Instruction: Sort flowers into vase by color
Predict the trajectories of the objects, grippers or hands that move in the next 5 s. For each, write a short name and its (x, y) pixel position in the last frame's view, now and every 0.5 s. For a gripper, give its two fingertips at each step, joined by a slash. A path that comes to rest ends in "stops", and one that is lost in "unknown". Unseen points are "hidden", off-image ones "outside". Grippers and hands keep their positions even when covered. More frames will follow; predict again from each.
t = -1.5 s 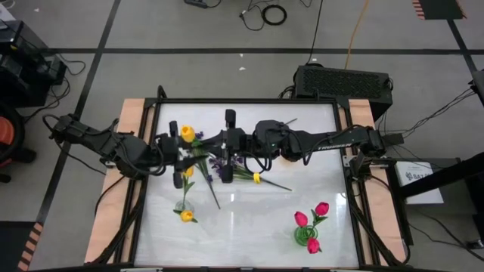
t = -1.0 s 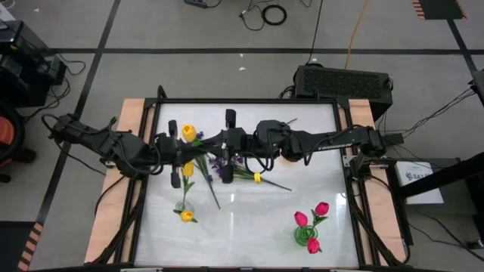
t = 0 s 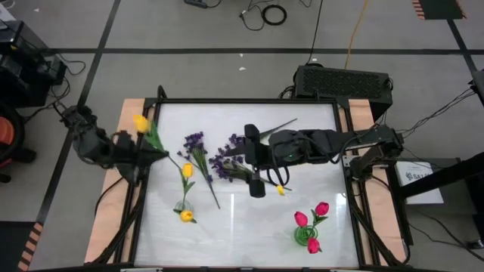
yellow tulip: (151, 138) (153, 147) (154, 156) (156, 165) (161, 172) (164, 178) (165, 183) (168, 185) (171, 181) (174, 180) (175, 180)
robot's left gripper: (170, 155)/(170, 155) (151, 162)/(151, 162) (154, 175)/(154, 175) (168, 182)/(168, 182) (172, 191)/(172, 191) (174, 190)/(174, 190) (175, 193)/(175, 193) (177, 198)/(175, 202) (175, 190)/(169, 200) (169, 165)/(166, 176) (168, 146)/(168, 157)

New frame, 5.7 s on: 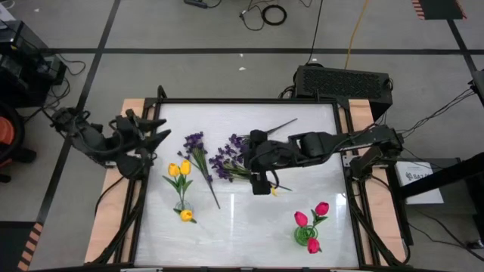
purple flower bunch: (198, 156) (198, 156) (198, 156) (198, 156) (198, 156) (199, 155) (199, 153) (201, 141) (201, 116) (203, 90) (213, 85)
robot's left gripper: (168, 122)/(173, 132) (179, 113)/(186, 120) (180, 123)/(188, 127) (183, 141)/(191, 143) (192, 154)/(199, 155) (194, 159)/(202, 159) (194, 158)/(199, 158) (196, 148)/(197, 148) (199, 124)/(200, 124) (195, 92)/(196, 93) (209, 95)/(209, 96)
robot's right gripper: (239, 173)/(238, 157) (240, 172)/(242, 158) (234, 167)/(237, 154) (234, 167)/(237, 154) (234, 167)/(237, 154) (233, 167)/(238, 154) (233, 167)/(238, 154) (234, 167)/(238, 154) (234, 170)/(237, 157) (218, 160)/(218, 145) (216, 130)/(215, 115)

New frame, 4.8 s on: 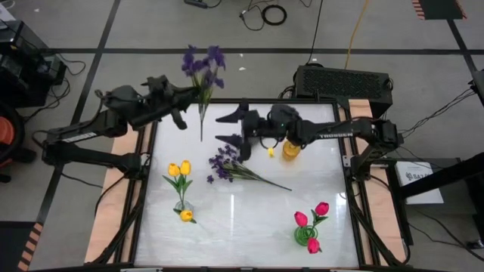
purple flower bunch: (204, 76) (222, 95) (223, 99) (228, 103) (235, 107) (251, 100) (262, 96) (261, 96) (257, 95) (249, 91) (244, 78)
robot's left gripper: (201, 87)/(202, 88) (218, 102)/(219, 103) (216, 107)/(216, 108) (223, 110)/(223, 111) (221, 117)/(221, 126) (227, 123)/(233, 142) (242, 127)/(252, 144) (249, 142)/(252, 149) (249, 143)/(250, 144) (247, 144)/(247, 145) (240, 136)/(240, 137)
robot's right gripper: (215, 136)/(215, 121) (216, 129)/(214, 113) (216, 130)/(214, 115) (217, 134)/(214, 122) (217, 131)/(217, 130) (243, 121)/(243, 120) (244, 121)/(244, 121) (244, 123)/(244, 122) (244, 123)/(244, 122) (246, 131)/(244, 126) (257, 129)/(252, 114)

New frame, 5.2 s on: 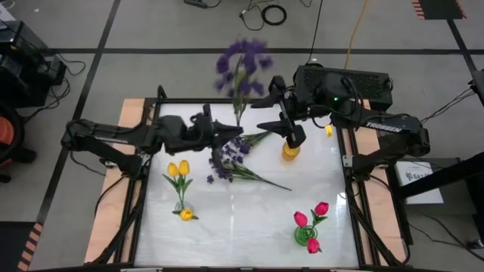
purple flower bunch: (243, 72) (255, 70) (265, 77) (268, 81) (276, 85) (283, 90) (290, 94) (297, 97) (299, 96) (300, 96) (299, 100)
robot's left gripper: (243, 130)/(243, 131) (245, 127)/(245, 128) (244, 130)/(245, 130) (245, 131)/(245, 131) (244, 130)/(245, 134) (231, 114)/(238, 130) (229, 119)/(236, 135) (237, 123)/(243, 139) (242, 123)/(248, 139) stops
robot's right gripper: (257, 124)/(252, 107) (253, 120)/(248, 101) (250, 115)/(247, 98) (245, 111)/(244, 104) (247, 108)/(247, 108) (276, 103)/(276, 103) (279, 112)/(279, 112) (289, 111)/(289, 111) (291, 110)/(291, 109) (290, 113)/(290, 113) (291, 114)/(291, 114)

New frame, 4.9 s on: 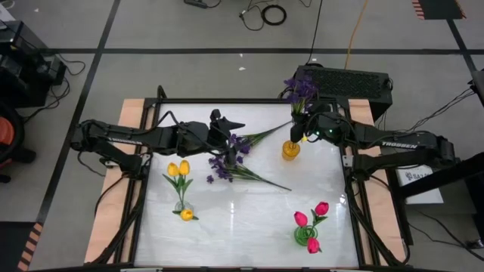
purple flower bunch: (300, 98) (293, 107) (284, 122) (279, 133) (277, 139) (275, 144) (275, 148) (278, 150) (278, 152) (276, 152) (279, 156)
robot's left gripper: (245, 125)/(251, 141) (245, 125)/(251, 141) (245, 126)/(250, 142) (245, 126)/(250, 142) (245, 126)/(250, 142) (245, 126)/(250, 142) (246, 126)/(252, 142) (259, 133)/(262, 148) (261, 133)/(265, 145) (263, 136)/(265, 149) (263, 137)/(265, 149)
robot's right gripper: (292, 113)/(292, 113) (287, 118)/(288, 118) (277, 129)/(277, 129) (277, 137)/(277, 136) (277, 142)/(277, 140) (280, 147)/(280, 141) (291, 149)/(292, 139) (297, 149)/(298, 138) (295, 149)/(295, 138) (286, 151)/(286, 142) (289, 147)/(289, 147)

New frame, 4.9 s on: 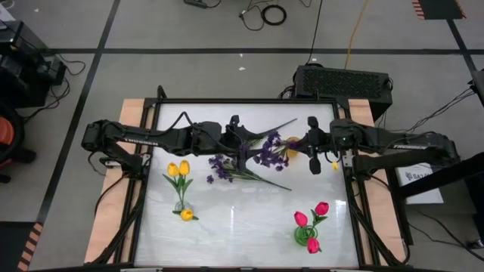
purple flower bunch: (275, 153) (298, 169) (308, 171) (305, 167) (301, 163) (296, 159) stops
robot's left gripper: (263, 137)/(265, 149) (260, 138)/(262, 151) (260, 139)/(261, 152) (267, 151)/(267, 164) stops
robot's right gripper: (288, 147)/(288, 147) (302, 147)/(302, 147) (302, 141)/(302, 141) (302, 135)/(302, 135) (303, 132)/(303, 132) (301, 133)/(301, 133) (304, 135)/(306, 128) (315, 142)/(316, 133) (308, 156)/(307, 147) (301, 153)/(301, 153) (306, 148)/(306, 147)

